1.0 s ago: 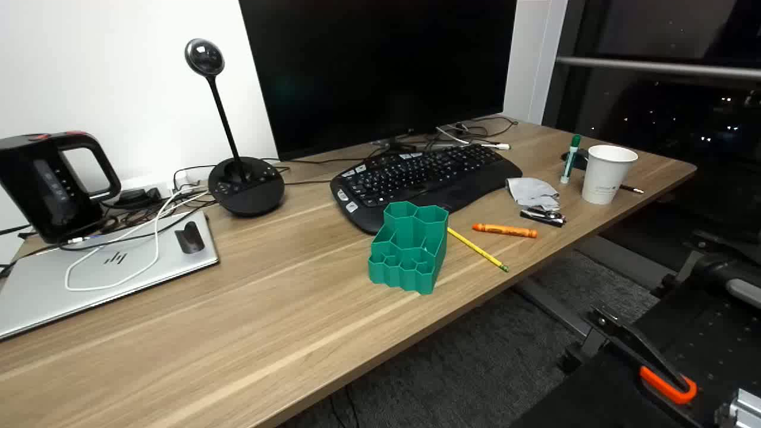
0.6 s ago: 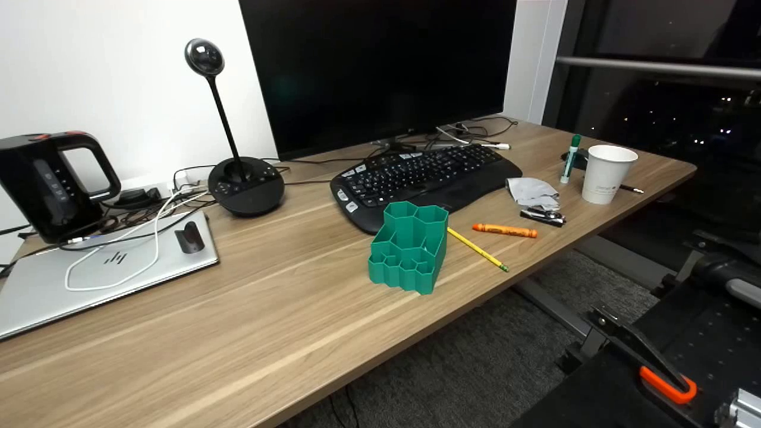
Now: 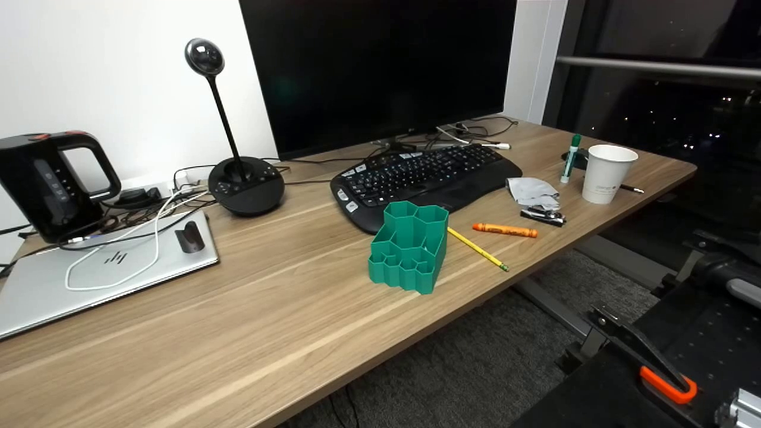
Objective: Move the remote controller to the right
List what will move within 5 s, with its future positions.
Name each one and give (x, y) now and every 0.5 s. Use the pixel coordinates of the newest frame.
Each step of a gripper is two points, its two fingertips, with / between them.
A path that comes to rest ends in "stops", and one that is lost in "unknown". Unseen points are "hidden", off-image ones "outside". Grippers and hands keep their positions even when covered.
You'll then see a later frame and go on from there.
small black and silver remote: (542, 216) (542, 216) (542, 216) (542, 216) (542, 216) (541, 216) (538, 211) (541, 189) (561, 137) (633, 69) (675, 76)
gripper: outside (711, 16)/(667, 28) (613, 127)/(571, 138) (569, 176)/(530, 185) (554, 198)/(517, 208) (545, 214)/(529, 219) (551, 214)/(537, 220) (548, 187)/(536, 197) (563, 130)/(549, 139) (649, 67)/(630, 72) (687, 76)/(666, 80)

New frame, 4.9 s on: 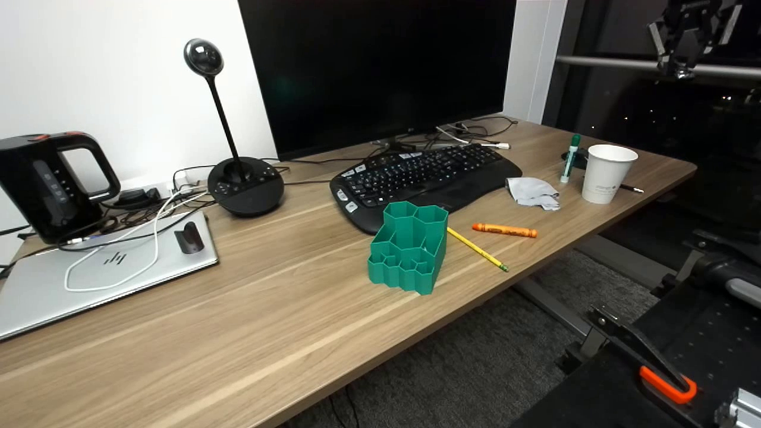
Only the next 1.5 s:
small black and silver remote: (677, 70) (663, 111) (643, 156) hidden
gripper: (688, 72)/(667, 75) (674, 111)/(654, 114) (654, 158)/(636, 158) (627, 172)/(611, 171)

